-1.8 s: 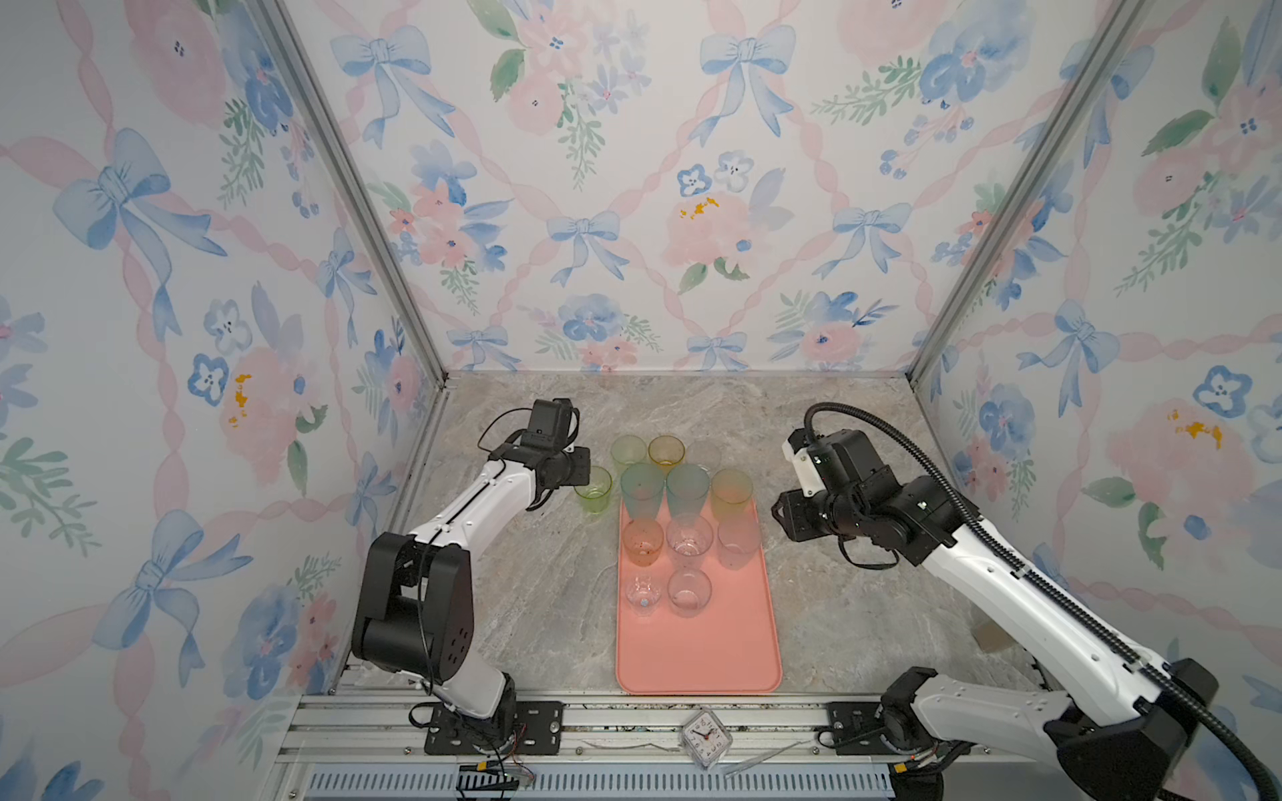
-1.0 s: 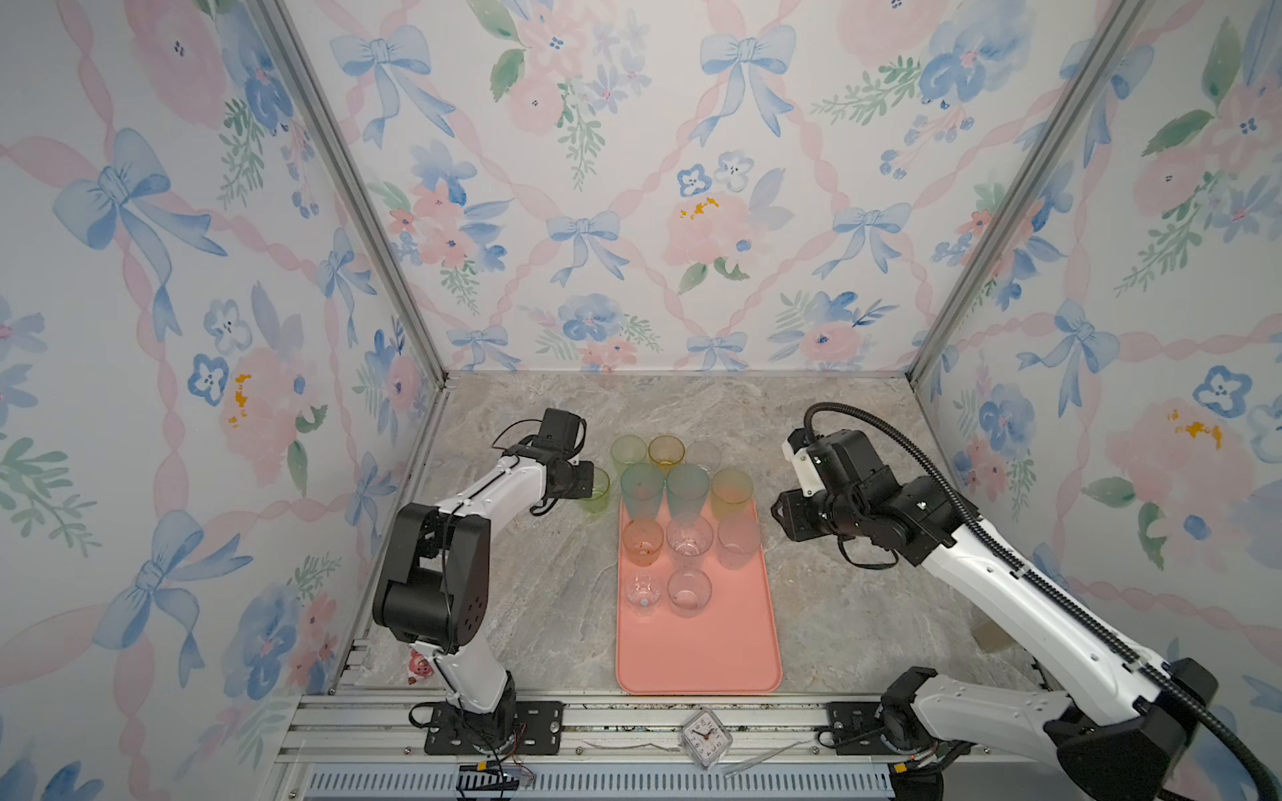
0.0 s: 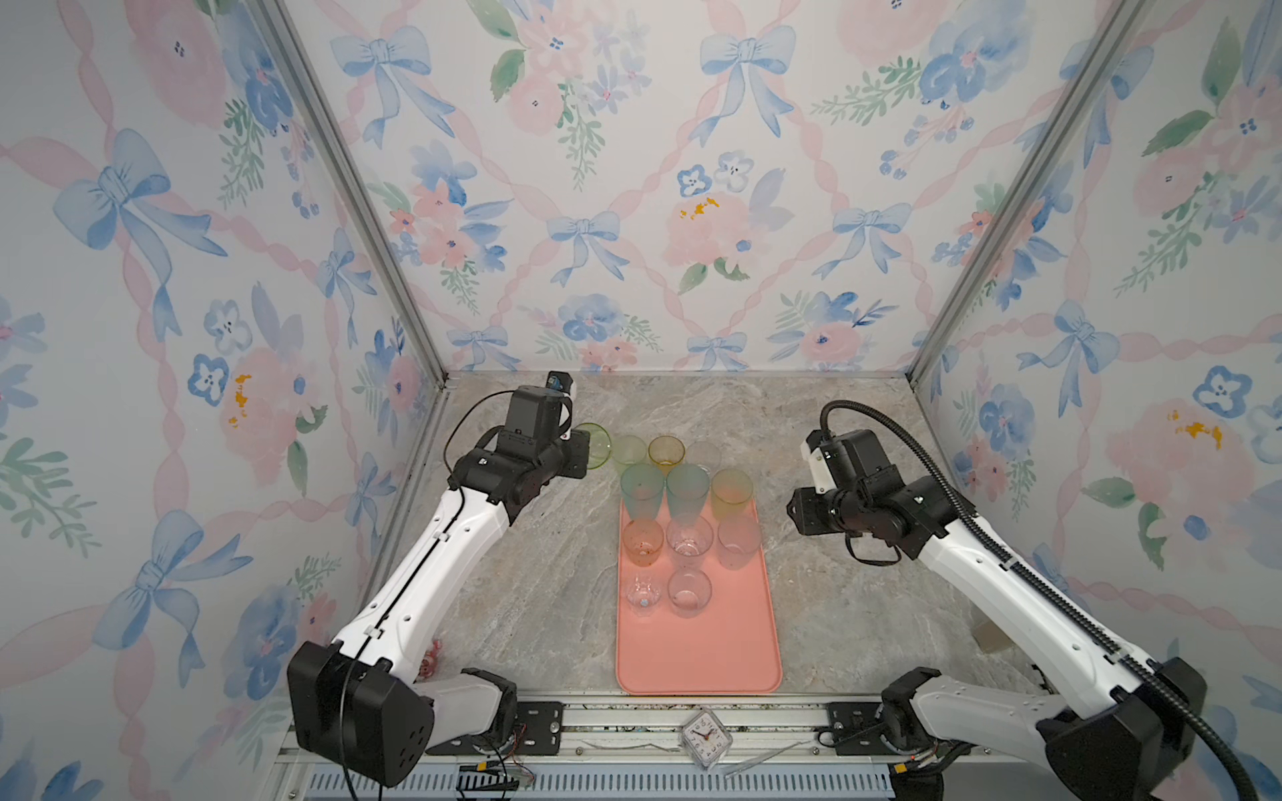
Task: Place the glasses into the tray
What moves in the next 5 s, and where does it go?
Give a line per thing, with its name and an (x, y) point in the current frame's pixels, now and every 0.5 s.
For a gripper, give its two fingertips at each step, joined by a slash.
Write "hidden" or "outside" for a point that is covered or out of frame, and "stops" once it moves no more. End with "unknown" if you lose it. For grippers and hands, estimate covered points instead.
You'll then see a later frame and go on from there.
yellow-green glass: (589, 447) (645, 499) (701, 552) (745, 594) stops
robot's left gripper: (575, 442)/(576, 442) (713, 524)/(714, 525) (750, 575)/(751, 576) (737, 578)/(737, 579) (737, 577)/(737, 578) (735, 577)/(735, 578) (735, 574)/(736, 575) (734, 573)/(736, 576) (733, 570)/(736, 576) (734, 564)/(737, 570) (698, 460)/(703, 465)
robot's right gripper: (788, 509)/(807, 508) (797, 498)/(816, 498) (796, 498)/(815, 498) (798, 497)/(817, 498) (797, 499)/(816, 499) (796, 497)/(814, 498) (795, 498)/(814, 499) (796, 497)/(814, 498) (796, 497)/(814, 498) (796, 498)/(815, 498) (786, 473)/(804, 473)

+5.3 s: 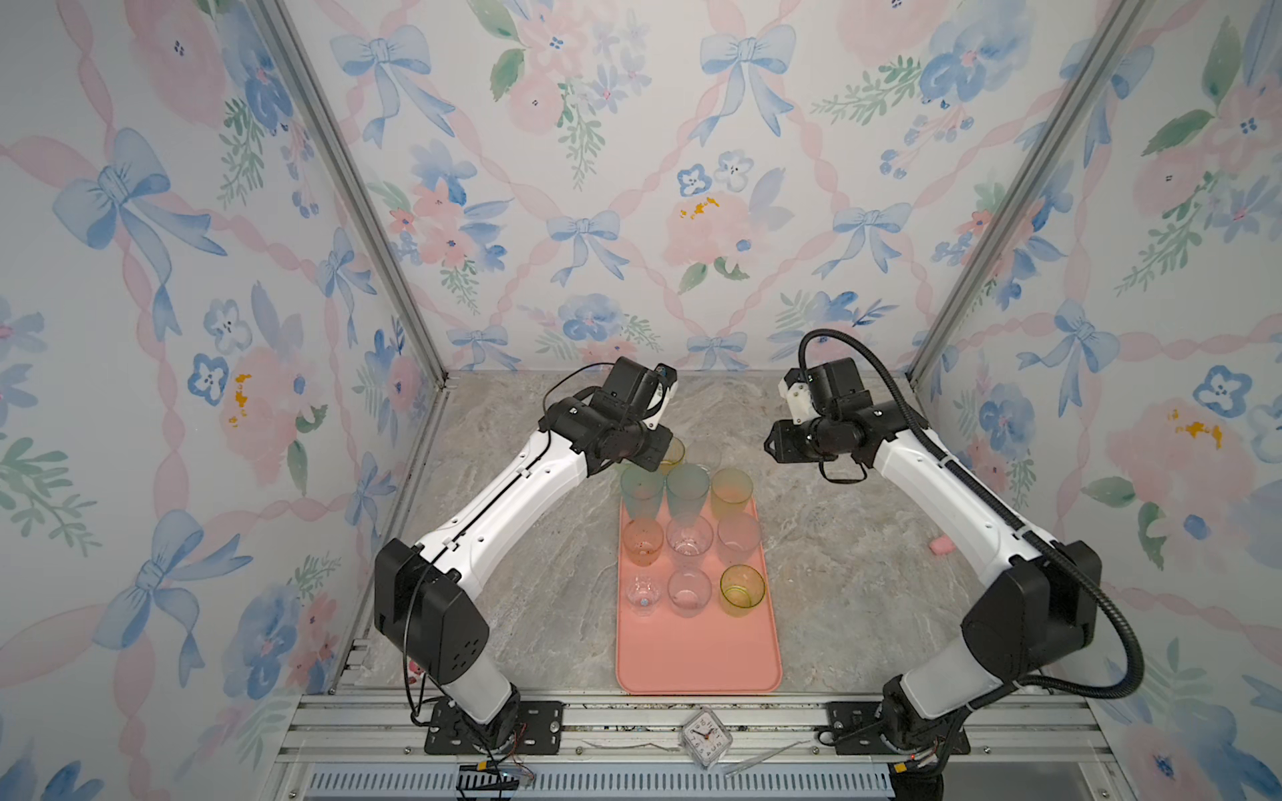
clear glass: (703, 453) (703, 453) (703, 453) (703, 453) (703, 453) (703, 453) (703, 453) (708, 449) (725, 439) (755, 424) (729, 473)
robot's left gripper: (651, 440)/(658, 443) (598, 434)/(607, 435) (595, 437)/(604, 438) (592, 445)/(600, 446) (587, 446)/(595, 446) (586, 448)/(595, 448) (585, 448)/(594, 448) (587, 449)/(595, 449) (587, 450)/(596, 450) (588, 460)/(596, 460) (585, 462)/(595, 462)
robot's right gripper: (766, 447)/(782, 446) (735, 437)/(748, 436) (717, 448)/(729, 446) (709, 447)/(721, 445) (707, 452)/(718, 450) (708, 453)/(715, 451) (712, 454)/(712, 454) (718, 452)/(719, 452) (738, 439)/(738, 439) (765, 421)/(766, 421) (751, 458)/(752, 458)

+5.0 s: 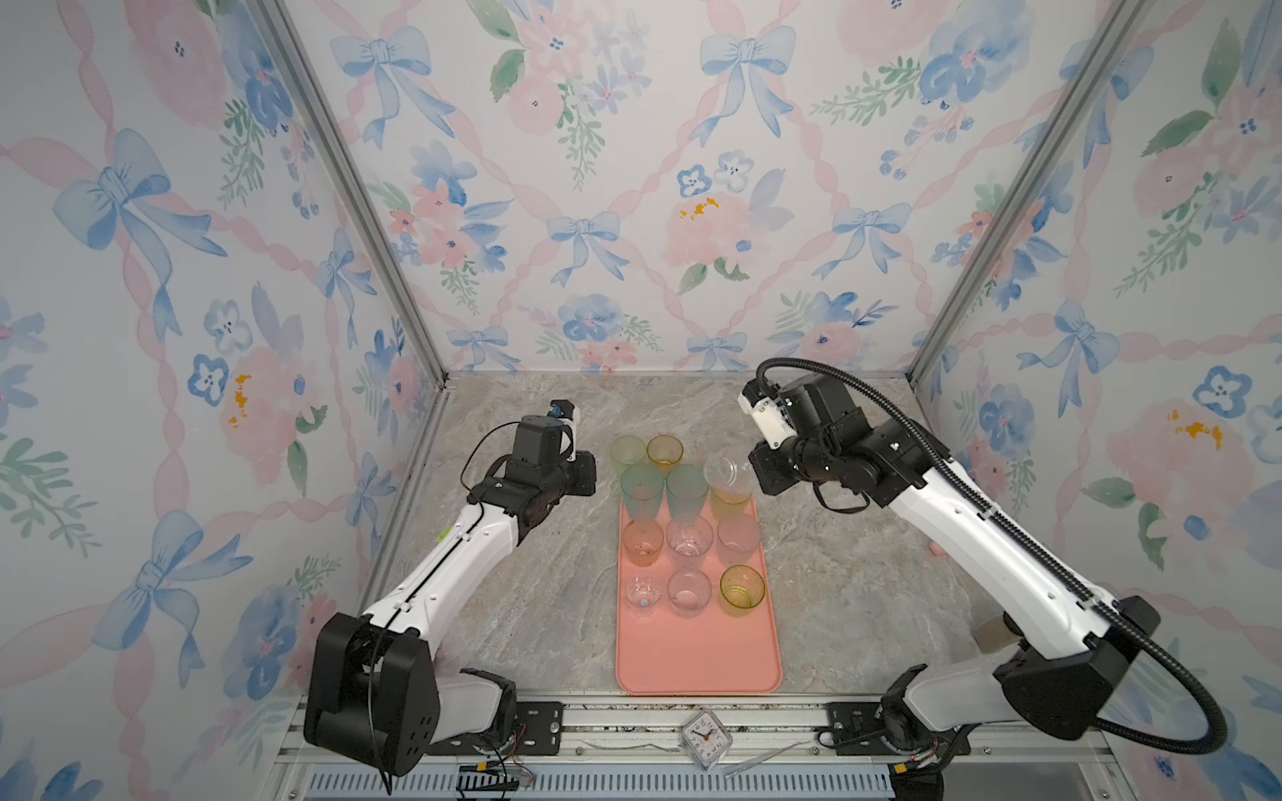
clear glass: (729, 473) (691, 579) (659, 649) (646, 656) (642, 652) stops
robot's right gripper: (751, 458)/(752, 458) (711, 558)/(712, 557) (668, 627)/(668, 626) (655, 639)/(655, 638) (653, 630)/(653, 629) (651, 630)/(652, 630) (650, 632)/(653, 627) (649, 635)/(654, 625) (648, 631)/(654, 619) (661, 592)/(671, 579) (720, 528)/(735, 518)

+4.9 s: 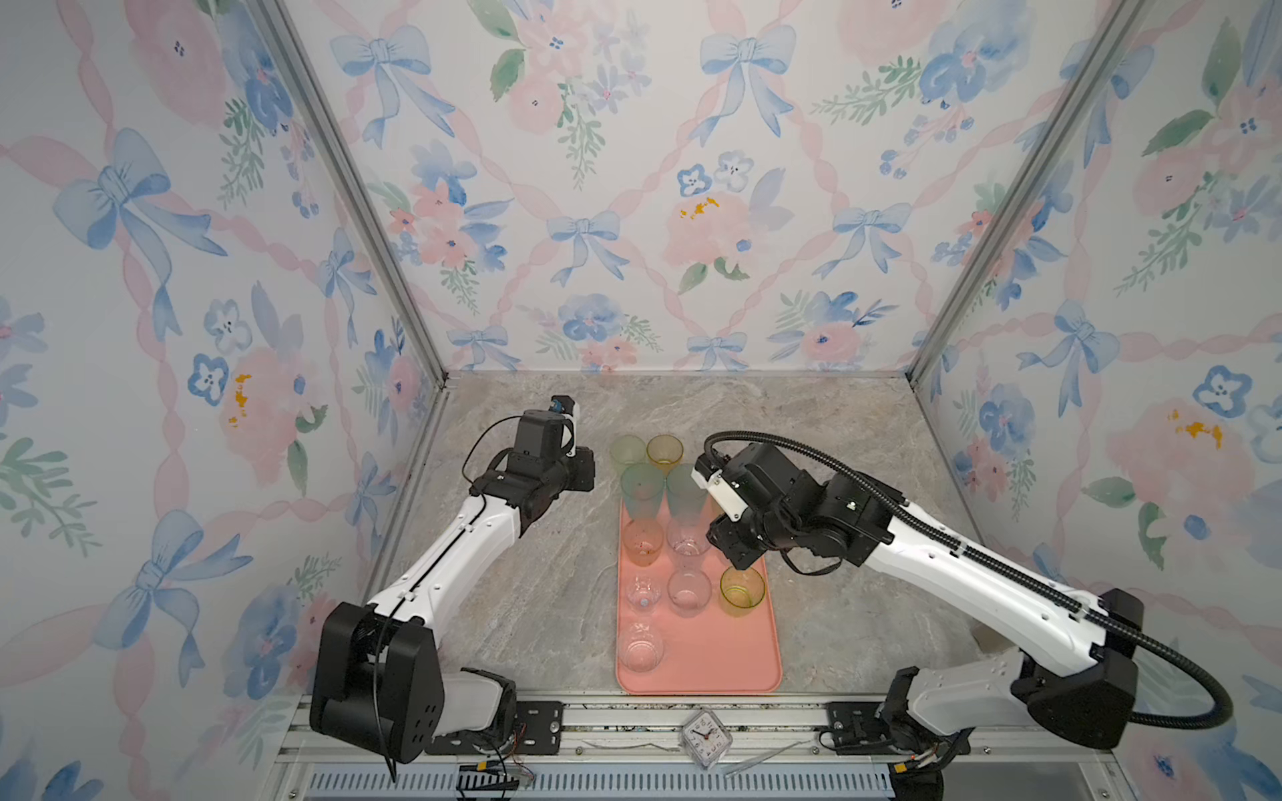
pale green glass: (629, 453) (629, 453) (629, 453) (629, 453) (628, 453) (626, 453) (623, 453) (618, 448) (603, 445) (596, 441) (629, 473)
robot's left gripper: (581, 459)/(591, 459) (589, 450)/(599, 451) (605, 445)/(616, 446) (610, 447)/(620, 448) (611, 446)/(617, 446) (610, 444)/(611, 445) (607, 444)/(608, 444) (604, 439)/(604, 439) (585, 441)/(586, 441) (575, 434)/(575, 434) (612, 457)/(612, 457)
robot's right gripper: (709, 538)/(723, 527) (740, 512)/(756, 505) (748, 505)/(764, 499) (748, 505)/(764, 499) (747, 504)/(763, 498) (745, 504)/(761, 498) (745, 503)/(761, 497) (746, 503)/(762, 497) (745, 507)/(761, 501) (755, 510)/(771, 505) (778, 507)/(795, 504)

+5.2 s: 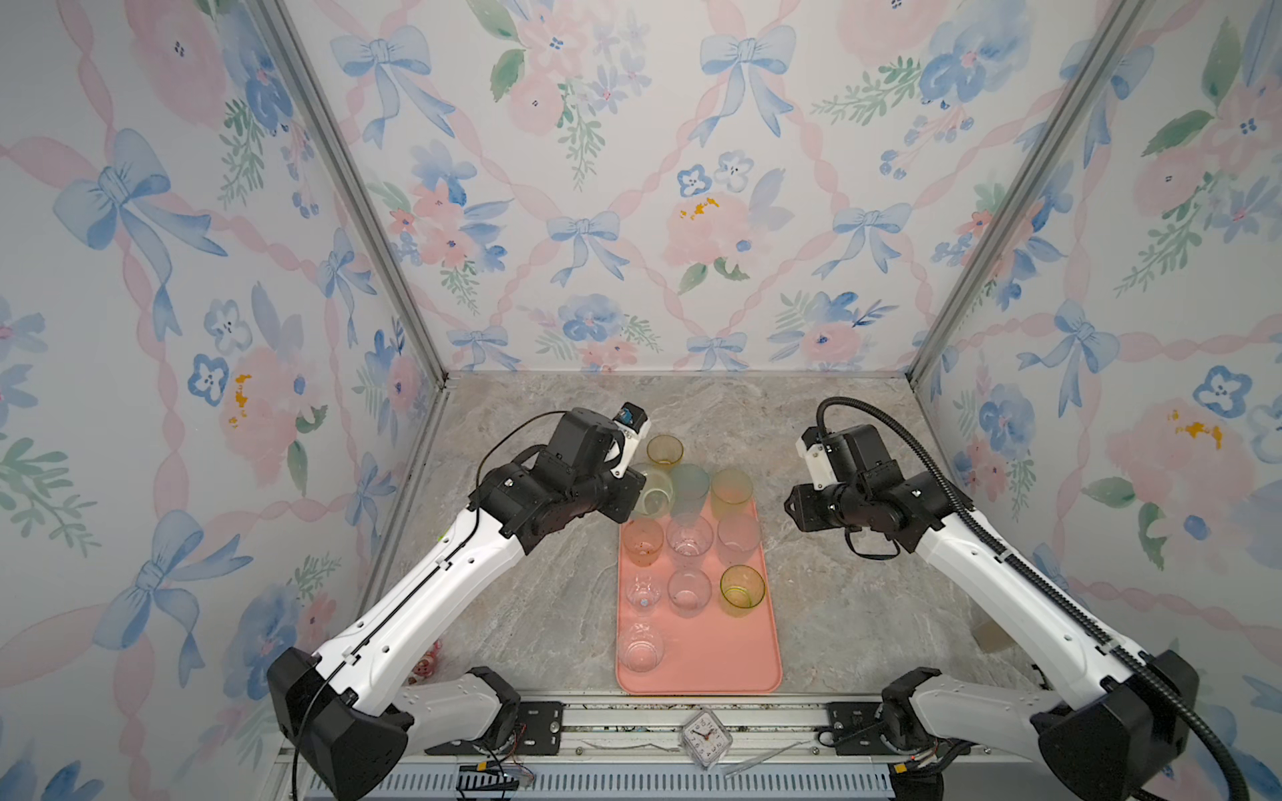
pale green glass: (649, 493) (710, 574) (746, 621) (759, 637) (758, 645) stops
robot's left gripper: (635, 479)/(636, 479) (699, 555)/(700, 556) (740, 601)/(740, 602) (753, 614)/(754, 614) (753, 622)/(753, 622) (753, 622)/(754, 622) (750, 625)/(751, 626) (748, 622)/(752, 629) (747, 579)/(753, 587) (641, 455)/(650, 459) (608, 449)/(618, 450)
robot's right gripper: (786, 507)/(803, 505) (793, 498)/(809, 498) (791, 499)/(808, 499) (791, 502)/(807, 502) (790, 505)/(806, 505) (789, 505)/(806, 505) (789, 505)/(805, 505) (788, 506)/(804, 506) (785, 505)/(801, 505) (759, 458)/(774, 457) (708, 427)/(719, 425)

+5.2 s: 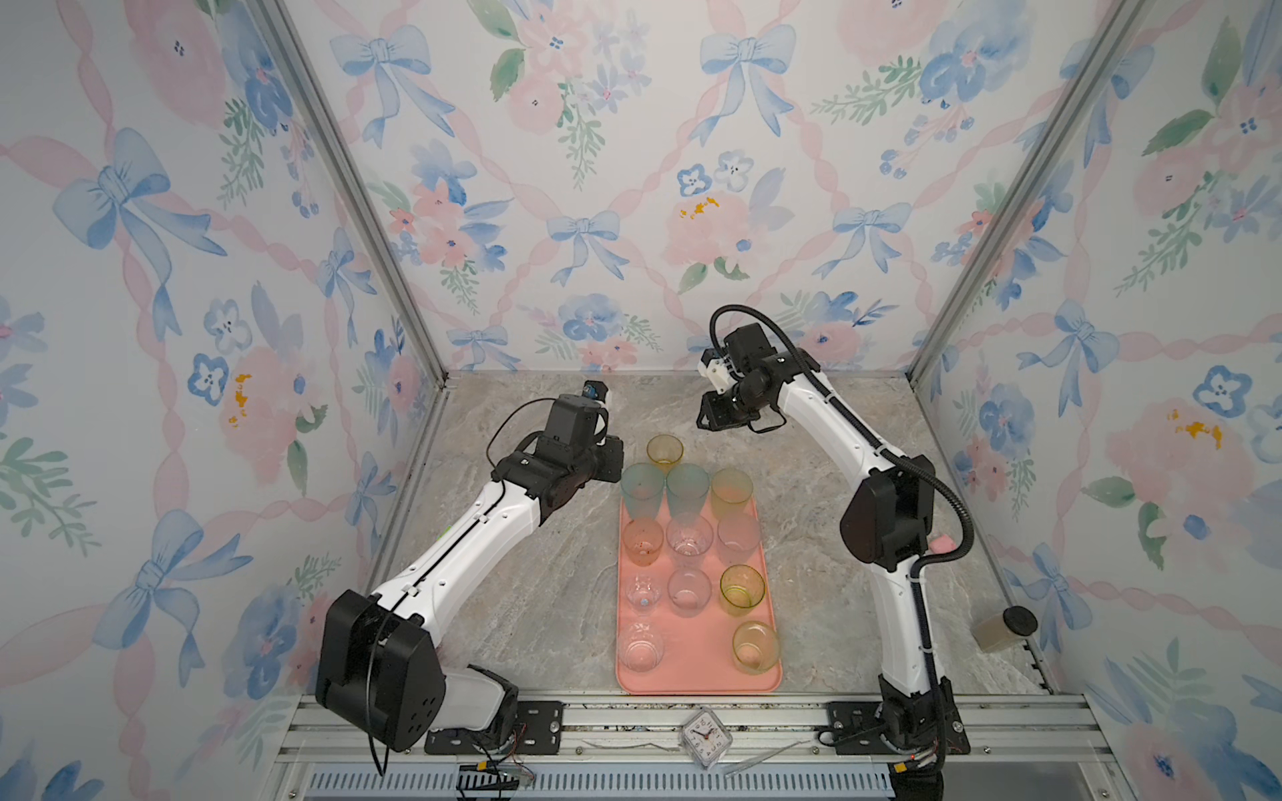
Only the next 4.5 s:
amber glass: (665, 453) (665, 453) (665, 453) (664, 453) (662, 451) (661, 448) (663, 431) (688, 413) (715, 443) (723, 521)
robot's left gripper: (608, 447)/(618, 448) (607, 445)/(617, 446) (603, 447)/(612, 448) (601, 449)/(610, 450) (596, 452)/(605, 453) (594, 453)/(604, 454) (594, 454)/(604, 455) (596, 457)/(605, 458) (594, 467)/(603, 468) (590, 472)/(600, 472)
robot's right gripper: (697, 425)/(709, 423) (676, 434)/(687, 432) (670, 442)/(682, 440) (670, 446)/(681, 443) (667, 447)/(674, 446) (671, 445)/(672, 445) (675, 428)/(676, 428) (701, 409)/(702, 409) (743, 421)/(743, 421) (738, 510)/(739, 510)

